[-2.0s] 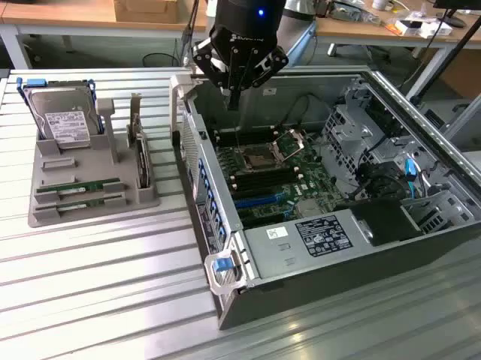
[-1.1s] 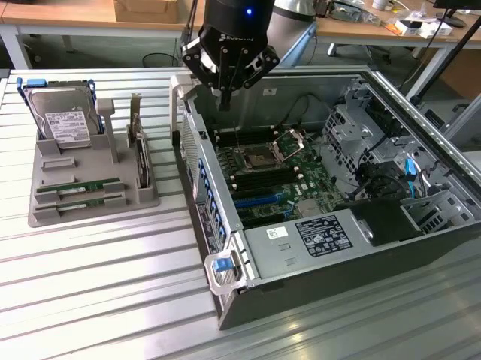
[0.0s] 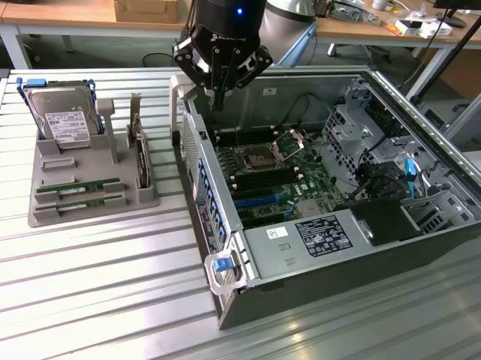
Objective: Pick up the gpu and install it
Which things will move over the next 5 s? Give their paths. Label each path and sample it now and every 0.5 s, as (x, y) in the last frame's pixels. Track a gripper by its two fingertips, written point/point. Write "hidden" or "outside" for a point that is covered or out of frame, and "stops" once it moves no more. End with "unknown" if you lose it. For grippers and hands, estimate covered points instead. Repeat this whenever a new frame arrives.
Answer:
gripper: (219, 107)/(218, 107) (215, 107)/(214, 107) (213, 107)/(212, 107) (209, 108)/(209, 108) (207, 108)/(206, 108) (204, 108)/(204, 108) (201, 108)/(201, 108) (199, 108)/(198, 108) (196, 108)/(195, 108) (193, 109)/(192, 109) (189, 109)/(188, 109)

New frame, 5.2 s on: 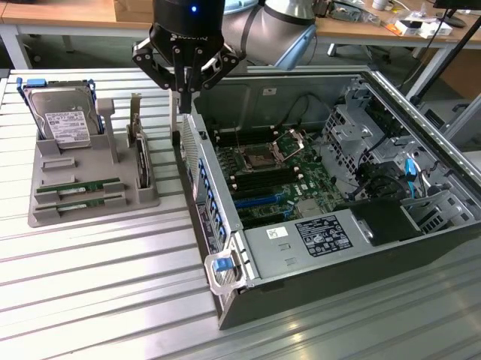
gripper: (187, 109)/(186, 109) (182, 109)/(182, 109) (179, 109)/(179, 109) (176, 110)/(175, 110) (172, 110)/(171, 110) (169, 110)/(168, 110) (164, 110)/(163, 110) (161, 111)/(160, 111) (157, 111)/(157, 111) (154, 111)/(153, 111) (151, 111)/(151, 111)

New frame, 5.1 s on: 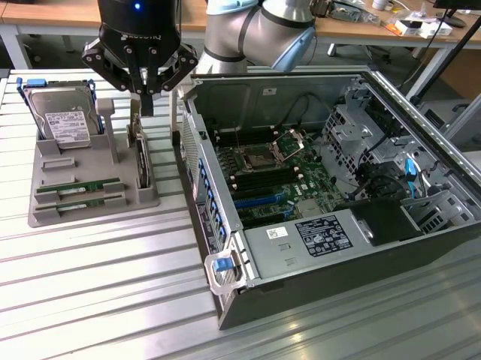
gripper: (151, 111)/(150, 111) (149, 111)/(148, 111) (144, 111)/(144, 112) (133, 112)/(132, 112) (127, 113)/(126, 113) (124, 113)/(124, 113) (122, 113)/(121, 113) (120, 113)/(119, 113) (117, 113)/(116, 113) (115, 113)/(114, 113) (111, 113)/(110, 113)

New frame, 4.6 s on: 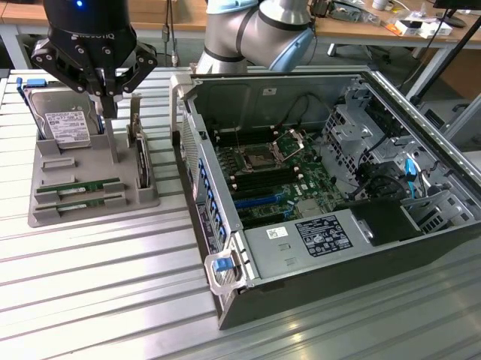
gripper: (114, 113)/(113, 113) (111, 114)/(110, 114) (106, 114)/(105, 114) (104, 114)/(103, 114) (101, 114)/(101, 114) (100, 114)/(99, 114) (97, 114)/(97, 114) (96, 114)/(95, 114) (94, 114)/(93, 115) (91, 115)/(91, 115) (87, 115)/(87, 115)

